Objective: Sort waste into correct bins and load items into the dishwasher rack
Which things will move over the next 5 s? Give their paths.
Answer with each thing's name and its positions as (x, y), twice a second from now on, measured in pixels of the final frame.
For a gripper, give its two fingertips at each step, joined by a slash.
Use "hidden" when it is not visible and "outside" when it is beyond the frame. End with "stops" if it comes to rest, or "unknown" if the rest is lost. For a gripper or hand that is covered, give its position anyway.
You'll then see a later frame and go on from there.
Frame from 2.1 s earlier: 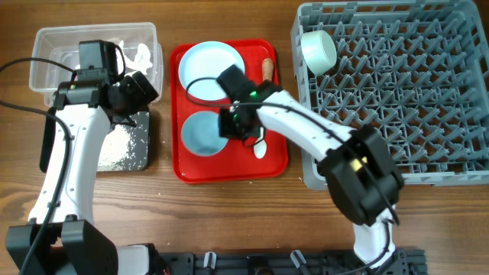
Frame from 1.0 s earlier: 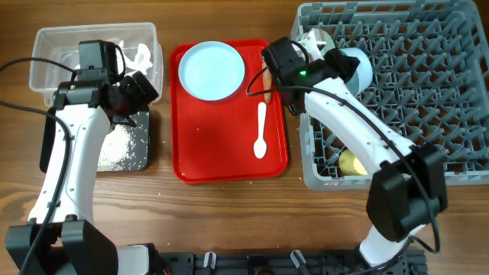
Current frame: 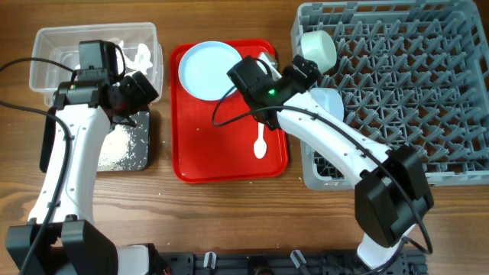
light blue plate: (212, 70) (212, 70) (212, 70) (209, 71) (253, 26) (343, 25) (378, 56) (370, 69) stops
robot's right gripper: (292, 92)/(314, 64) (218, 64)/(252, 51) (228, 85)/(243, 88) (232, 92)/(232, 92) (262, 42)/(262, 42) (416, 23)/(416, 23) (404, 33)/(404, 33) (350, 49)/(388, 29) (274, 50)/(303, 40) (245, 128)/(265, 130) (256, 142)/(272, 144)

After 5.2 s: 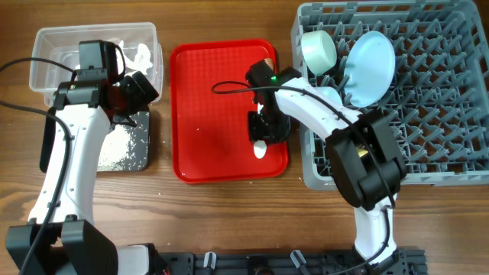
white plastic spoon: (261, 131) (260, 131) (259, 131) hidden hidden (405, 150) (407, 154) stops
robot's left gripper: (116, 117)/(148, 93) (116, 117)/(148, 93) (116, 117)/(148, 93) (116, 117)/(148, 93) (116, 117)/(148, 93) (117, 117)/(149, 93) (139, 91)/(166, 73) (228, 66)/(262, 67) (245, 73)/(273, 82) (256, 79)/(257, 80) (211, 46)/(213, 46)
robot's right gripper: (253, 142)/(267, 143) (255, 147)/(266, 147) (261, 148)/(262, 148) (354, 75)/(356, 76) (399, 127)/(400, 129) (387, 99)/(391, 119) (412, 64)/(446, 98) (407, 86)/(444, 117) (405, 92)/(443, 123) stops

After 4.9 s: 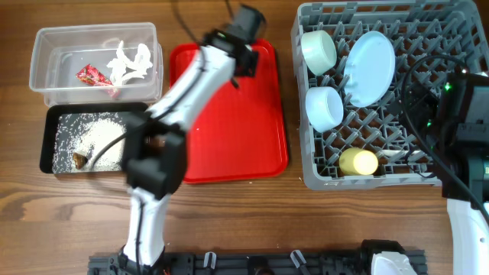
carrot: hidden (99, 86) (104, 102) (109, 119) (112, 131) stops
robot's left gripper: (238, 64)/(240, 65) (91, 87)/(92, 85) (108, 134)/(111, 126) (89, 123)/(100, 101) (51, 104)/(71, 62) (51, 104)/(71, 62) (50, 105)/(71, 62) (50, 105)/(71, 62) (50, 105)/(71, 62) (63, 94)/(100, 65) (119, 148)/(157, 142)
robot's right gripper: (405, 94)/(442, 124) (398, 91)/(435, 120) (395, 89)/(432, 119) (392, 80)/(431, 106) (388, 66)/(427, 81) (379, 76)/(423, 83) (349, 139)/(385, 140) (356, 137)/(394, 140) stops

